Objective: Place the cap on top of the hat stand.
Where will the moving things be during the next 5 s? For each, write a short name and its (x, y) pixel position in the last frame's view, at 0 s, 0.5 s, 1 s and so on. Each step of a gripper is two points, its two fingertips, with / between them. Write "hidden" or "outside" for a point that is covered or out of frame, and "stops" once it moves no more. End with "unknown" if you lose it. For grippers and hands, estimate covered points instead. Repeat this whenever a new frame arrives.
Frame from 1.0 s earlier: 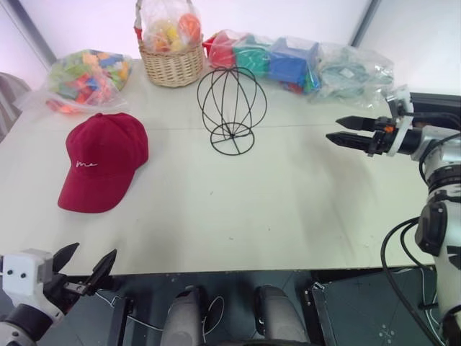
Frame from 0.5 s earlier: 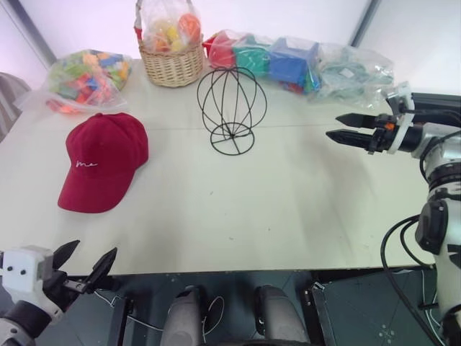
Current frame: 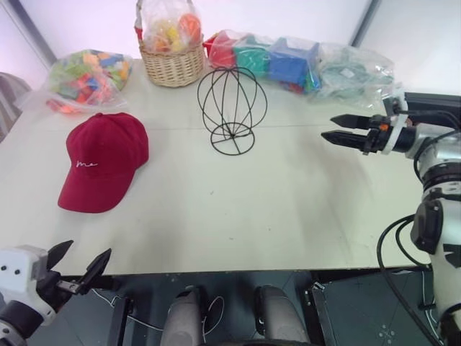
red baseball cap: (102, 162) (100, 164) (100, 164) (110, 160) (122, 156) (124, 156) (119, 159) (116, 159) (140, 128) (181, 79) (223, 30)
left gripper: (73, 240)/(111, 249) (29, 225)/(70, 248) (45, 207)/(64, 234) (66, 189)/(74, 214) (95, 176)/(99, 200) (118, 173)/(119, 200) (115, 172)/(117, 201) (114, 178)/(114, 187) (136, 147)/(135, 152) (178, 98)/(177, 103) (220, 49)/(219, 55)
right gripper: (330, 120)/(321, 134) (319, 109)/(313, 125) (317, 107)/(315, 124) (318, 105)/(318, 122) (319, 104)/(319, 121) (318, 107)/(319, 125) (314, 134)/(320, 161) (310, 141)/(315, 169) (324, 129)/(325, 157) (349, 112)/(346, 139) (375, 94)/(367, 121)

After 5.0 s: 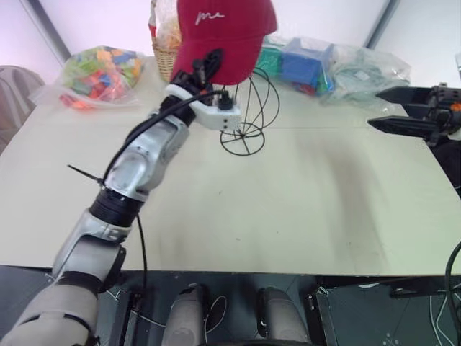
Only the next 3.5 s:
red baseball cap: (223, 30) (251, 66) (246, 92) (244, 110) stops
left gripper: (220, 49)/(219, 55) (254, 88)/(252, 93) (252, 114)/(251, 119) (253, 133)/(251, 137) (256, 131)/(254, 136) (257, 124)/(255, 146) (226, 125)/(234, 150) (138, 121)/(179, 138)
right gripper: (375, 94)/(367, 121) (377, 102)/(369, 126) (376, 104)/(367, 128) (375, 105)/(366, 128) (375, 104)/(365, 127) (373, 105)/(363, 128) (373, 105)/(364, 127) (385, 105)/(375, 126)

